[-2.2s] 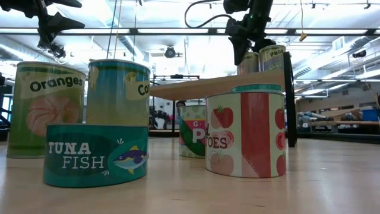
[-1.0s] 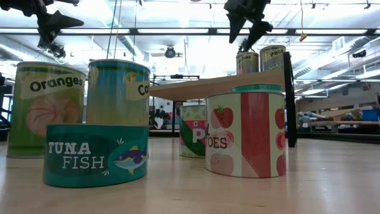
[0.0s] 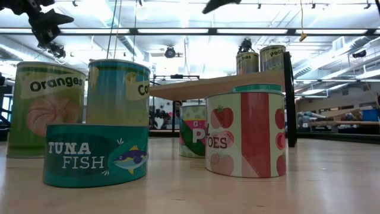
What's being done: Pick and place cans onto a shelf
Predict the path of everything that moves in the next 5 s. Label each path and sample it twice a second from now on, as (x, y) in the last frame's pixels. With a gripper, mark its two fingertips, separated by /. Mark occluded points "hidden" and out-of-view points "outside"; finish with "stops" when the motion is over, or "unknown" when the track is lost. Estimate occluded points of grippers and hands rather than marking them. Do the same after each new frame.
blue and yellow carrots can: (118, 111) (118, 111) (118, 111) (118, 111) (118, 111) (118, 111) (118, 111) (123, 111) (134, 113) (146, 116) (147, 116)
robot's right gripper: outside/(203, 13) outside/(164, 13) outside/(127, 25) (92, 30)/(123, 59) (98, 38)/(127, 59) (103, 46)/(125, 65) (100, 63)/(120, 79) (111, 84)/(125, 92) (126, 97)/(134, 98) (153, 113)/(149, 112) (166, 94)/(161, 98)

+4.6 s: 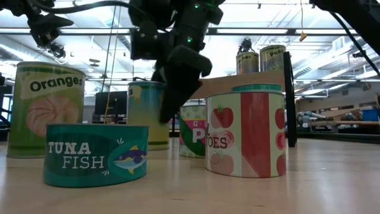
blue and yellow carrots can: (148, 116) (147, 116) (147, 116) (147, 116) (147, 116) (148, 116) (152, 116) (157, 116) stops
robot's right gripper: (162, 119)/(155, 118) (159, 84)/(159, 89) (142, 63)/(172, 81) (141, 68)/(177, 81) (160, 86)/(180, 91) (162, 93)/(177, 97) (166, 96)/(171, 97) (169, 98)/(169, 98) (163, 93)/(163, 94) (160, 90)/(164, 93) (155, 70)/(160, 78)

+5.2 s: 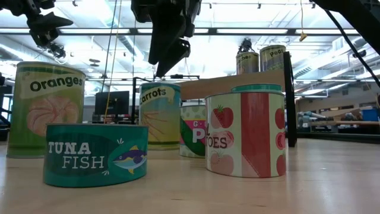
robot's left gripper: (72, 24)/outside (72, 24)/outside (72, 24)/outside (72, 24)/outside (74, 30)/(65, 8) stops
robot's right gripper: (152, 63)/(159, 76) (144, 54)/(156, 72) (134, 53)/(148, 72) (137, 53)/(151, 73) (141, 57)/(149, 71) (139, 49)/(146, 69) (133, 40)/(143, 64) (149, 54)/(156, 71) (145, 59)/(153, 73) (144, 68)/(152, 82) (148, 79)/(154, 89)

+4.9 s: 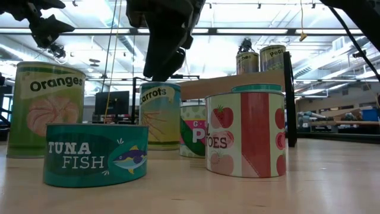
blue and yellow carrots can: (160, 116) (156, 116) (156, 116) (156, 116) (156, 116) (157, 117) (149, 92) (145, 50) (158, 34) (175, 32) (189, 48)
robot's right gripper: (147, 76)/(154, 89) (148, 78)/(153, 88) (146, 80)/(154, 87) (146, 81)/(154, 88) (143, 97)/(156, 104) (144, 107)/(157, 112) (139, 85)/(149, 93) (133, 30)/(140, 44) (151, 21)/(159, 32) (169, 26)/(177, 33) (183, 41)/(189, 46)

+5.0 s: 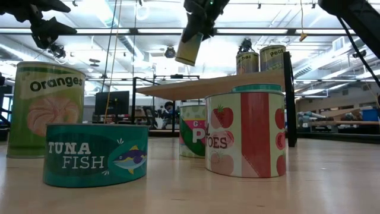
blue and yellow carrots can: (189, 48) (201, 52) (212, 59) (215, 67) (216, 73) (218, 73) (218, 73) (218, 73) (218, 73) (223, 73) (226, 73)
robot's right gripper: (183, 41)/(189, 46) (191, 43)/(197, 49) (208, 51)/(212, 59) (207, 63)/(211, 69) (210, 70)/(214, 76) (213, 69)/(218, 77) (204, 54)/(211, 60) (195, 56)/(201, 59) (198, 61)/(201, 62) (205, 64)/(208, 65) (201, 62)/(204, 64)

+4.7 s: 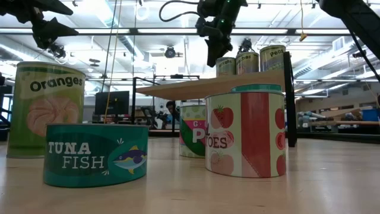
robot's left gripper: (78, 34)/(73, 15) (78, 34)/(73, 14) (78, 34)/(73, 14) (75, 32)/(68, 10) (70, 29)/(62, 4) (70, 29)/(62, 4) (75, 30)/(67, 5) (86, 36)/(81, 12) (90, 22)/outside (81, 34)/(64, 13) (72, 18)/outside
robot's right gripper: (208, 65)/(211, 66) (201, 61)/(204, 62) (191, 53)/(194, 55) (173, 35)/(178, 40) (160, 15)/(165, 22) outside outside/(105, 11) outside outside (104, 21)/(113, 30) outside/(104, 12)

